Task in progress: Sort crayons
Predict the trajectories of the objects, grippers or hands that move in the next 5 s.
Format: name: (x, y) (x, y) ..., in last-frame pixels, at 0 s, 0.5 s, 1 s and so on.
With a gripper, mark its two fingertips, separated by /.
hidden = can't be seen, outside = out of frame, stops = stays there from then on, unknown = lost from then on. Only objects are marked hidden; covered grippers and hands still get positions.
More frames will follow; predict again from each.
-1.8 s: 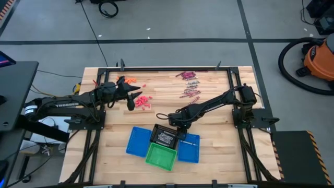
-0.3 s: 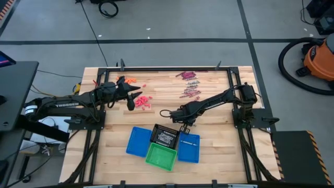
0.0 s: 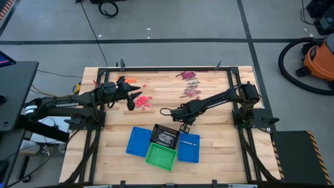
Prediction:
gray crayon: hidden hidden (174, 122) (170, 130) (167, 136) stops
robot's right gripper: (188, 121)/(188, 121) (186, 117)/(186, 117) (173, 121)/(173, 121) (164, 130)/(164, 130) (166, 135)/(167, 135) (166, 135)/(167, 132) (177, 117)/(178, 114) (194, 108)/(195, 106) (194, 108)/(196, 105) (195, 110)/(196, 107) (197, 109)/(197, 108)

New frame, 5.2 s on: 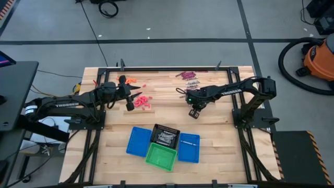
robot's right gripper: (195, 108)/(195, 108) (184, 113)/(184, 113) (186, 131)/(186, 131) (189, 138)/(189, 138) (190, 140)/(190, 138) (188, 130)/(189, 128) (191, 113)/(192, 109) (196, 103)/(196, 98) (197, 103)/(197, 98) (196, 101)/(196, 100) (195, 101)/(195, 101)

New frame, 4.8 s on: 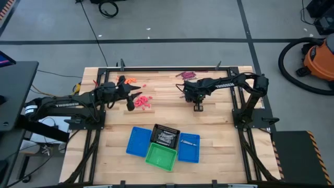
pink crayon: hidden hidden (168, 115) (166, 128) (161, 146) (160, 154) (162, 156) stops
robot's left gripper: (141, 88)/(142, 93) (145, 99)/(146, 104) (149, 104)/(149, 109) (147, 109)/(148, 114) (146, 112)/(146, 117) (146, 112)/(146, 117) (146, 112)/(146, 117) (146, 112)/(146, 117) (146, 112)/(146, 117) (146, 111)/(146, 116) (147, 108)/(147, 113)
robot's right gripper: (195, 101)/(195, 101) (189, 101)/(190, 100) (172, 108)/(172, 108) (167, 126)/(167, 126) (163, 148)/(163, 148) (162, 154)/(162, 154) (165, 157)/(166, 156) (166, 154)/(167, 151) (167, 134)/(167, 131) (173, 120)/(173, 118) (183, 108)/(184, 105)

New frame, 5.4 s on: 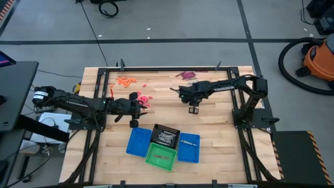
pink crayon: (162, 157) (162, 157) (162, 157) (162, 157) (162, 157) (162, 157) (162, 157) (162, 157) (162, 157) (161, 160) (159, 164)
pink crayon: hidden hidden hidden hidden hidden (167, 125) (163, 141) (160, 155) (161, 156) (162, 153) (163, 150)
robot's right gripper: (193, 102)/(193, 99) (193, 98)/(194, 95) (194, 100)/(194, 98) (192, 99)/(192, 98) (178, 106)/(178, 106) (165, 127)/(165, 127) (160, 146)/(160, 146) (160, 157)/(160, 157) (163, 156)/(163, 156) (163, 156)/(163, 153) (170, 132)/(170, 129)

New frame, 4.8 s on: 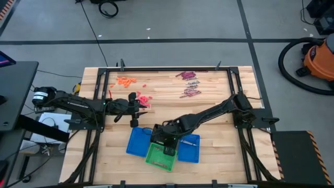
pink crayon: (194, 94) (194, 94) hidden hidden hidden hidden hidden hidden hidden (175, 117) (169, 130)
robot's right gripper: (165, 145)/(166, 142) (178, 115)/(179, 113) (188, 105)/(188, 103) (194, 100)/(194, 97) (196, 96)/(196, 92) (196, 95)/(196, 92) (196, 98)/(196, 96) (194, 97)/(194, 97) (183, 103)/(183, 102) (173, 118)/(173, 118) (166, 132)/(166, 132)

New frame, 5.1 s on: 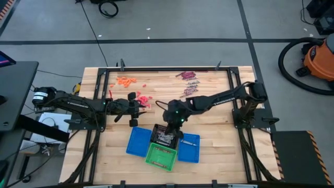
pink crayon: (168, 133) (165, 140) (161, 155) stops
robot's right gripper: (165, 135)/(165, 134) (164, 144)/(164, 144) (162, 155)/(162, 155) (163, 156)/(163, 155) (163, 158)/(164, 155) (167, 142)/(167, 138) (170, 117)/(170, 114) (182, 106)/(181, 103) (185, 99)/(184, 97) (184, 97)/(183, 95) (185, 99)/(185, 97)

